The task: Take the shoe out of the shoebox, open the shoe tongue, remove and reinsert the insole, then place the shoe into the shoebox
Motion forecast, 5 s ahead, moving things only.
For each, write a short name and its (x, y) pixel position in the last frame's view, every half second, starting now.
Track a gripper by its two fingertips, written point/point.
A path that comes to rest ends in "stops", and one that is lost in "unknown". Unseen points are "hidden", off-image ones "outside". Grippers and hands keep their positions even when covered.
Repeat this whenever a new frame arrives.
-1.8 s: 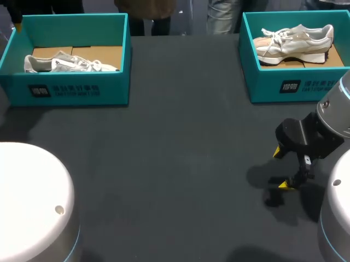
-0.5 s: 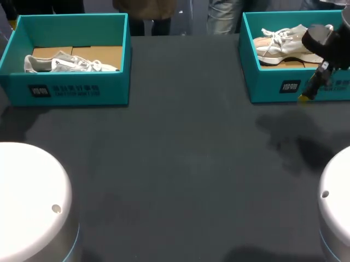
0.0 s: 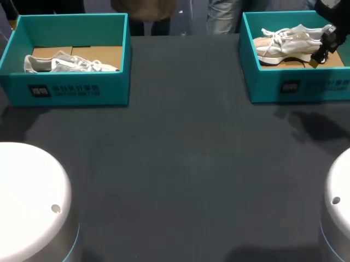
robot's right gripper: (311, 68)/(327, 54) (313, 60)/(332, 48) (321, 34)/(347, 29) (319, 22)/(345, 16) (318, 21)/(344, 16) (319, 25)/(343, 21) (321, 31)/(341, 29) (320, 39)/(338, 37) (320, 44)/(338, 43) (317, 47)/(334, 46) (324, 47)/(329, 47)

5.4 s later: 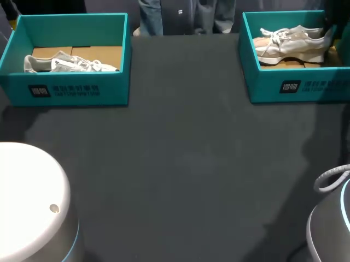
white and beige sneaker: (294, 45) (295, 40) (298, 34) (302, 24) (306, 11) (308, 2) (294, 4) (272, 18) (246, 46) (224, 79) (206, 112)
robot's right gripper: (325, 46)/(330, 46) (329, 45)/(333, 45) (333, 37)/(337, 37) (338, 31)/(343, 30) (349, 10)/outside outside outside (322, 16)/(329, 15) (299, 49)/(305, 48) (282, 80)/(289, 79) (262, 110)/(268, 110)

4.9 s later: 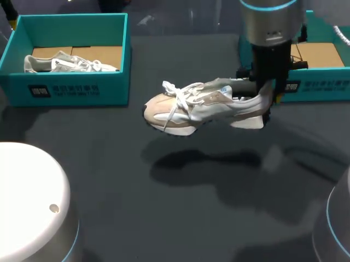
white and beige sneaker: (208, 106) (195, 135) (192, 142) (192, 154) (191, 164) (187, 167) (184, 168) stops
robot's right gripper: (266, 105)/(272, 104) (251, 131)/(257, 130) (248, 138)/(254, 137) (245, 151)/(251, 150) (243, 158)/(249, 158) (238, 163)/(244, 163) (234, 166)/(240, 165) (232, 168)/(237, 168) (224, 165)/(239, 164) (215, 153)/(246, 153) (227, 142)/(256, 135)

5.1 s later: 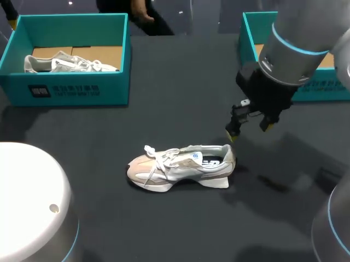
robot's right gripper: (230, 141)/(259, 132) (240, 139)/(260, 128) (257, 141)/(266, 121) (261, 147)/(267, 124) (280, 170)/(279, 143) (283, 175)/(282, 148) (282, 174)/(280, 149) (279, 175)/(278, 150) (263, 175)/(263, 150) (251, 177)/(252, 152) (236, 180)/(238, 156)

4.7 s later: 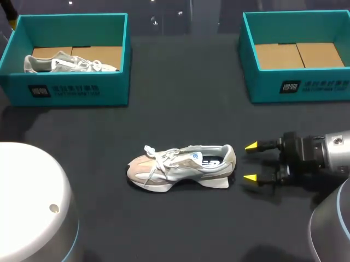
robot's left gripper: (12, 28)/outside (12, 28)/outside (12, 28)/outside (12, 28)/outside (12, 28)/outside (12, 28)/outside (12, 28)/outside (12, 28)/outside (16, 26)/outside (49, 45)/(17, 57) (79, 66)/(57, 87)
robot's right gripper: (245, 179)/(246, 154) (232, 181)/(234, 156) (225, 181)/(227, 156) (221, 180)/(222, 156) (217, 182)/(217, 157) (213, 182)/(213, 159) stops

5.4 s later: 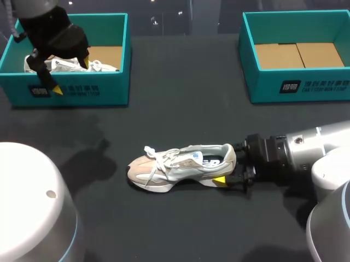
robot's left gripper: (83, 70)/(61, 93) (89, 84)/(74, 109) (96, 107)/(97, 134) (118, 122)/(129, 147) (118, 125)/(134, 147) (126, 146)/(156, 161) (146, 152)/(181, 156) (154, 152)/(188, 157) (169, 151)/(202, 154) (177, 156)/(208, 160) (176, 156)/(206, 161)

